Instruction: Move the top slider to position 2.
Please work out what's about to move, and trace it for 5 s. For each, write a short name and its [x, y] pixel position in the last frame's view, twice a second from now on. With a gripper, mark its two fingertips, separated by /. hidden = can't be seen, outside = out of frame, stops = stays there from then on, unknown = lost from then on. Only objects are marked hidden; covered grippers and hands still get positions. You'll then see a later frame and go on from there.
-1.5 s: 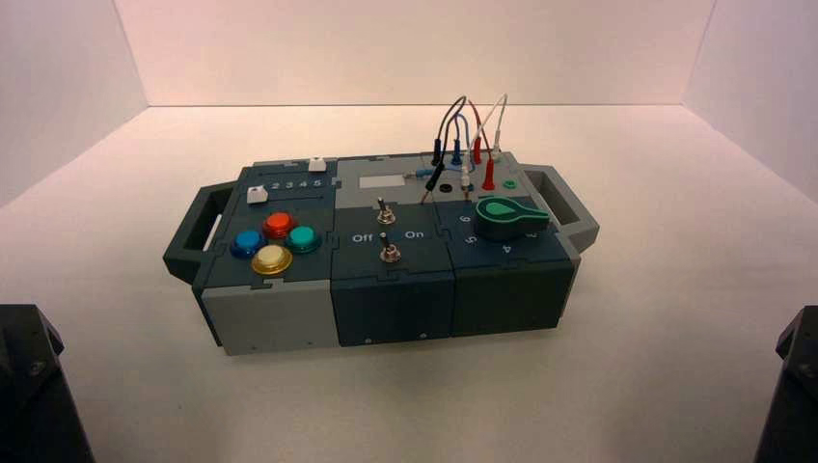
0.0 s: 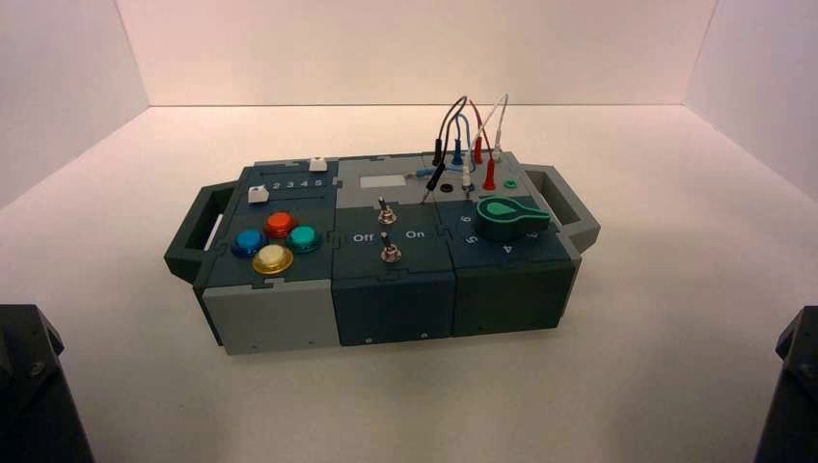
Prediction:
white slider knob: [317, 164] [317, 164] [317, 164] [317, 164] [317, 164] [317, 164] [317, 164] [316, 164] [314, 164] [307, 164] [299, 165]
robot's left gripper: outside [161, 23]/[161, 23] [149, 31]/[149, 31] [125, 35]/[125, 35] [126, 47]/[126, 47] stops
robot's right gripper: outside [557, 21]/[557, 21] [478, 55]/[479, 55] [417, 82]/[417, 82] [378, 112]/[378, 112] [356, 136]/[356, 136] [326, 141]/[326, 141] [331, 159]/[331, 159] [326, 157]/[326, 157] [320, 158]/[321, 158] [307, 159]/[308, 159]

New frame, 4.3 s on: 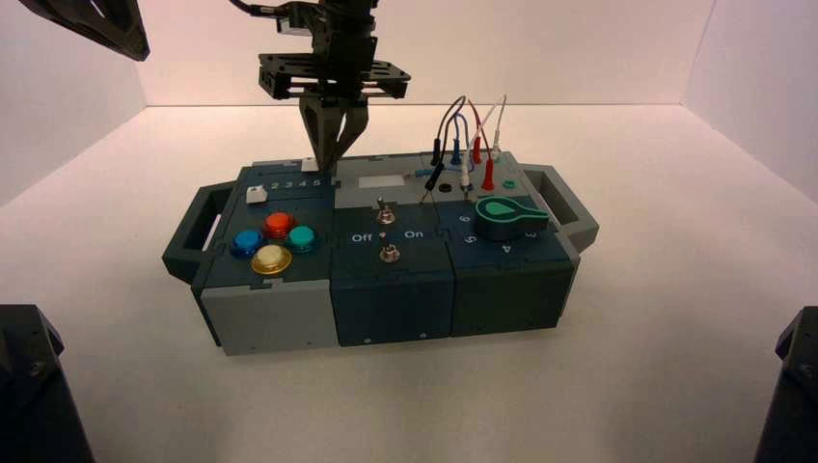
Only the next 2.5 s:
white slider knob: [309, 164] [303, 165] [294, 165] [285, 166] stops
robot's right gripper: [322, 159]/[323, 159] [314, 158]/[315, 158] [301, 159]/[302, 159] [295, 157]/[296, 157] [288, 162]/[289, 162] [309, 148]/[310, 148]

